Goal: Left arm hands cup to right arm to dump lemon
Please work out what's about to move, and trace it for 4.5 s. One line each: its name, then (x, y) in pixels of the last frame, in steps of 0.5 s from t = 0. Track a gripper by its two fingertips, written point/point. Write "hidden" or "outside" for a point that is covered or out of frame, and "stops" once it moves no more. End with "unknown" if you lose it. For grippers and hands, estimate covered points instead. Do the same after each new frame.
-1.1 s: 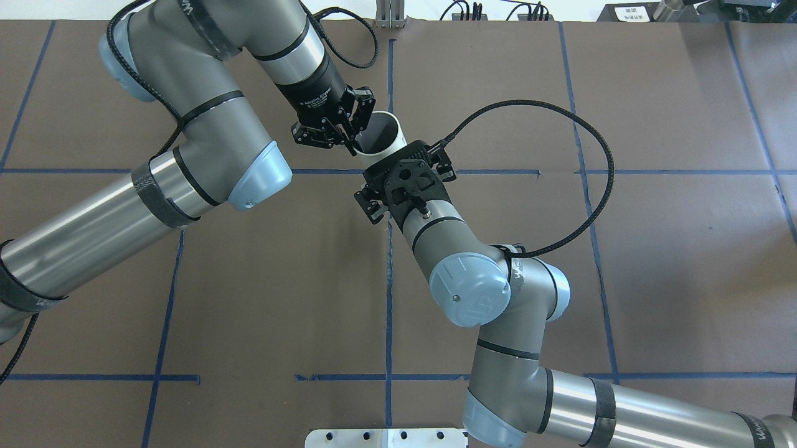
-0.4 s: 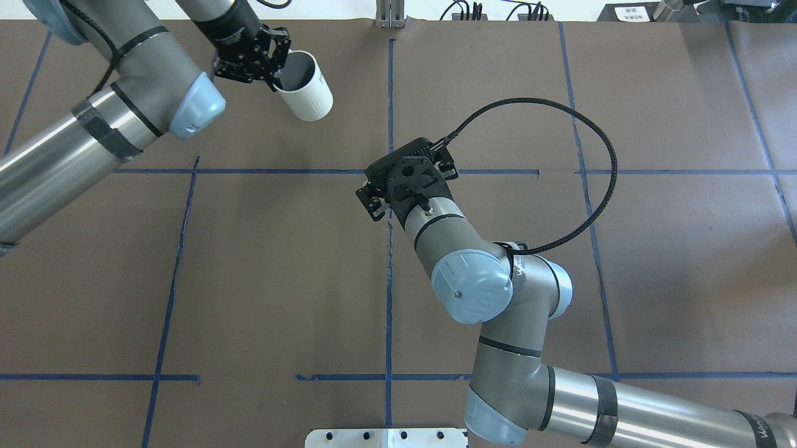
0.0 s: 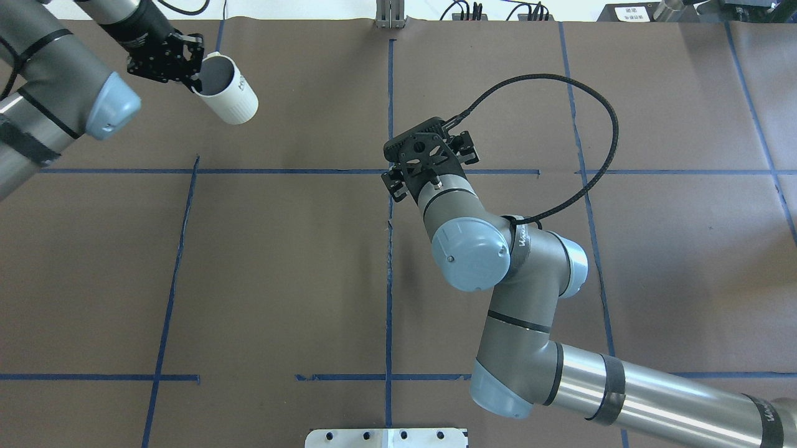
white mug: (227, 88) (148, 131) (70, 173) (50, 221) (57, 231) stops
robot's left gripper: (197, 88)/(199, 87) (105, 113)/(107, 112) (26, 170)/(28, 170) (14, 216)/(17, 216) (32, 230)/(41, 231) outside/(25, 212) outside outside outside outside
robot's right gripper: (381, 165)/(426, 143) (454, 139)/(498, 123) (580, 119)/(625, 107) (702, 130)/(744, 116) (742, 144)/(782, 129) (771, 157)/outside outside outside stops

